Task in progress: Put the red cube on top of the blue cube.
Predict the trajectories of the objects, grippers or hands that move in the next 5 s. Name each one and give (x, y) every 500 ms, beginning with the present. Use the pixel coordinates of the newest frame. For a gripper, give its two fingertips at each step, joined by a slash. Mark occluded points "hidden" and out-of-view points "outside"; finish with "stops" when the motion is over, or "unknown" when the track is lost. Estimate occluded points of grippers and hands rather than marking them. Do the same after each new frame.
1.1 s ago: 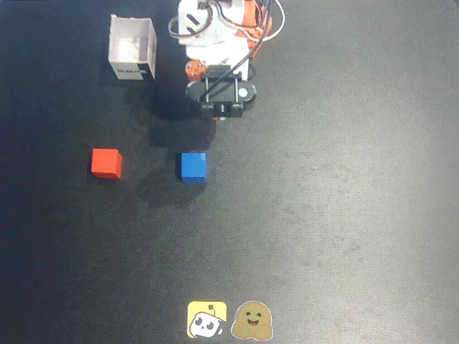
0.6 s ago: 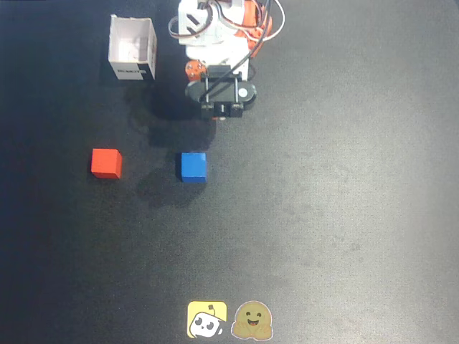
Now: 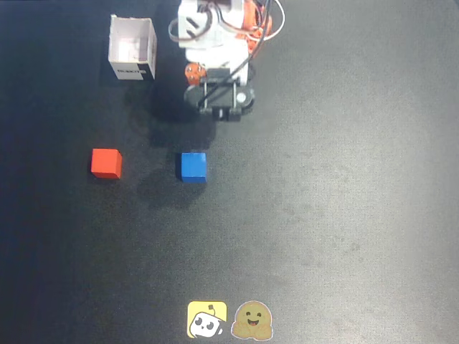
red cube: (107, 163) (107, 163) (107, 163) (107, 163) (107, 163) (107, 163) (107, 163) (107, 163) (109, 163) (116, 164) (135, 168)
gripper: (212, 125)/(212, 125) (209, 127)/(209, 127) (195, 139)/(198, 130) (164, 150)/(173, 132) (129, 156)/(138, 138) (104, 166)/(112, 141) (109, 169)/(118, 139) (113, 175)/(121, 146) (116, 179)/(121, 162) (117, 174)/(123, 157) (137, 186)/(141, 168)

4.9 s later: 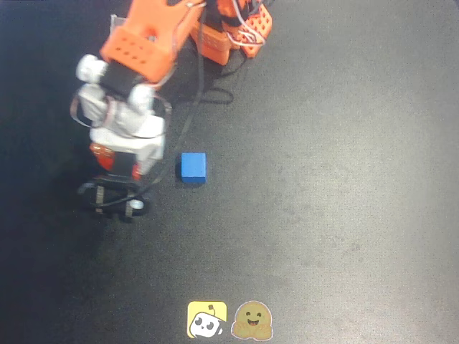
red cube: (125, 166) (173, 178) (191, 172) (193, 169) (195, 165) stops
gripper: (127, 182)/(131, 164) (172, 198)/(175, 180) (192, 190)/(194, 173) (199, 171)/(201, 155) (198, 178)/(200, 161) (199, 179)/(202, 159) (200, 174)/(204, 148) (197, 167)/(202, 140) (197, 136)/(197, 135) (212, 122)/(212, 122) (219, 134)/(219, 134)

